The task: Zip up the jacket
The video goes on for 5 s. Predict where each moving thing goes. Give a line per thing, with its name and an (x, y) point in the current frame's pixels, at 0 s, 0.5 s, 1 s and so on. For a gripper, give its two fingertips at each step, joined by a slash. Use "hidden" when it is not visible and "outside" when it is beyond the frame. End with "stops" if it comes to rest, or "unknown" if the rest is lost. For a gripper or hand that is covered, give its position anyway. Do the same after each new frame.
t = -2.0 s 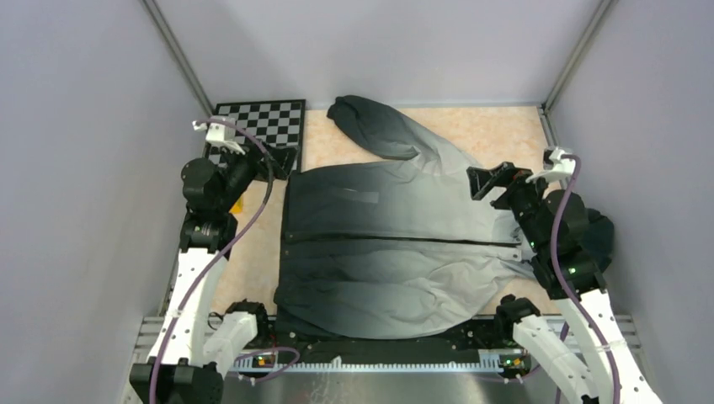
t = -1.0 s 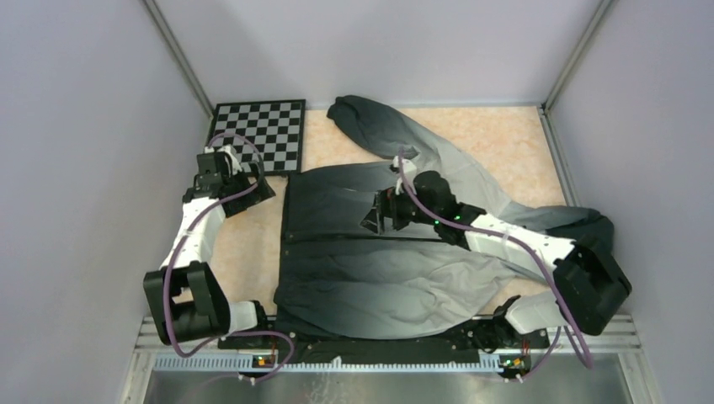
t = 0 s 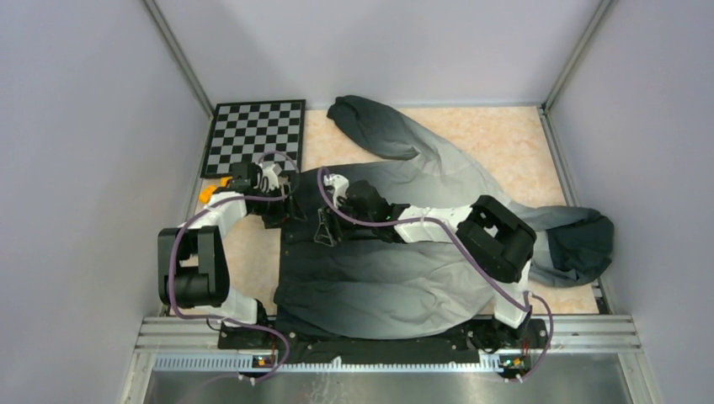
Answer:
robot's left gripper: (291, 224)/(306, 219) (304, 221)/(305, 220) (271, 210)/(292, 202) (251, 218)/(275, 206) (257, 226)/(279, 213) (273, 236)/(287, 226) (282, 251)/(295, 239) (289, 241)/(292, 239) (285, 245)/(293, 238) (286, 241)/(292, 236) (289, 237)/(293, 232)
robot's right gripper: (315, 239)/(326, 229) (312, 241)/(325, 227) (302, 241)/(312, 224) (294, 239)/(300, 222) (292, 233)/(294, 227) (297, 224)/(297, 223) (298, 218)/(299, 217) (299, 219)/(299, 218) (302, 225)/(302, 225) (296, 218)/(297, 218) (302, 227)/(302, 227)

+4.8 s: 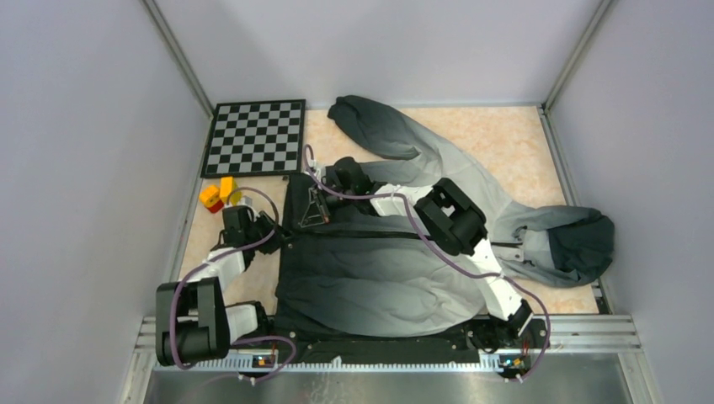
robot's left gripper: (289, 237)/(293, 233) (294, 232)/(295, 232) (301, 229)/(301, 229) (307, 233)/(307, 233) (308, 232)/(308, 232) (312, 234)/(312, 234) (313, 235)/(313, 235) stops
robot's right gripper: (300, 226)/(301, 226) (303, 224)/(303, 224) (311, 217)/(311, 216) (320, 216)/(320, 216) (321, 214)/(321, 214) (322, 220)/(322, 220) (323, 222)/(322, 221) (320, 225)/(320, 225) stops

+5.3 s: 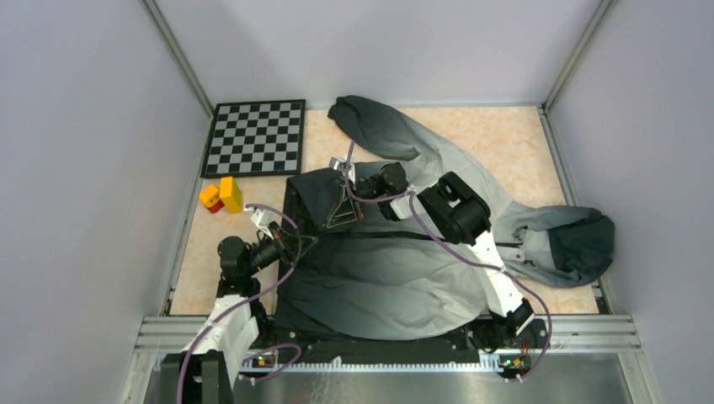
robot's right gripper: (325, 227)/(325, 227) (325, 226)/(325, 226) (328, 224)/(327, 224) (332, 219)/(332, 219) (336, 207)/(336, 206) (334, 216)/(334, 216) (339, 221)/(339, 220) (339, 220)/(338, 220) (338, 222)/(338, 222) (337, 226)/(337, 225) (333, 229)/(333, 228)

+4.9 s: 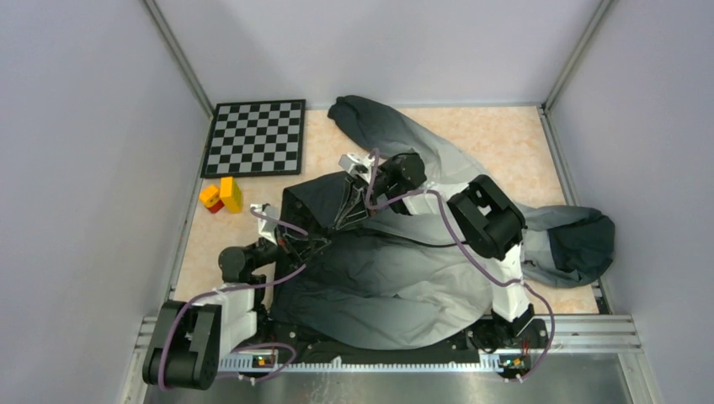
robot's left gripper: (331, 238)/(331, 238) (331, 240)/(331, 240) (330, 238)/(330, 238) (327, 234)/(327, 234) (328, 233)/(328, 233) (329, 232)/(329, 232) (315, 223)/(323, 231) (298, 212)/(312, 219) (303, 208)/(314, 212) (311, 212)/(317, 215) (315, 211)/(315, 211)
robot's right gripper: (334, 228)/(334, 228) (331, 230)/(331, 230) (324, 228)/(324, 228) (322, 226)/(321, 226) (324, 229)/(324, 229) (317, 222)/(317, 221) (313, 215)/(313, 214) (312, 214)/(312, 213) (312, 214)/(312, 214) (312, 214)/(312, 214) (315, 212)/(311, 204)

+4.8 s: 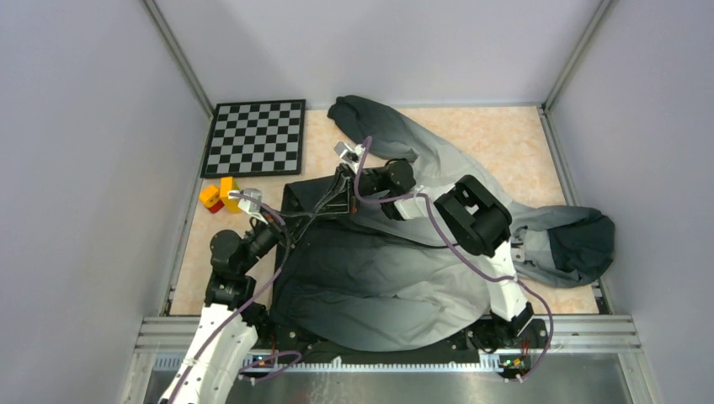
robot's right gripper: (313, 213)/(313, 213) (322, 210)/(314, 191) (338, 186)/(353, 174) (325, 233)/(335, 222) (319, 231)/(331, 225) (313, 239)/(329, 231) (316, 240)/(325, 235) (312, 235)/(317, 233) (319, 230)/(320, 230) (319, 250)/(319, 250) (313, 251)/(322, 240)

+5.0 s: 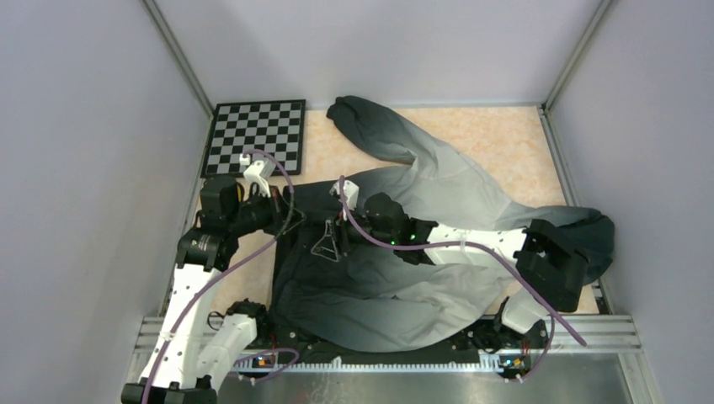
robot's left gripper: (305, 215)/(305, 215) (306, 217)/(306, 217) (307, 218)/(307, 218) (308, 218)/(308, 218) (305, 218)/(308, 218) (306, 224)/(315, 224) (311, 224)/(311, 224) stops
robot's right gripper: (312, 249)/(322, 237) (322, 246)/(335, 231) (321, 223)/(327, 220) (318, 221)/(320, 222) (317, 220)/(318, 220) (317, 219)/(317, 220) (318, 223)/(319, 224) (318, 239)/(321, 231) (321, 234)/(322, 229) stops

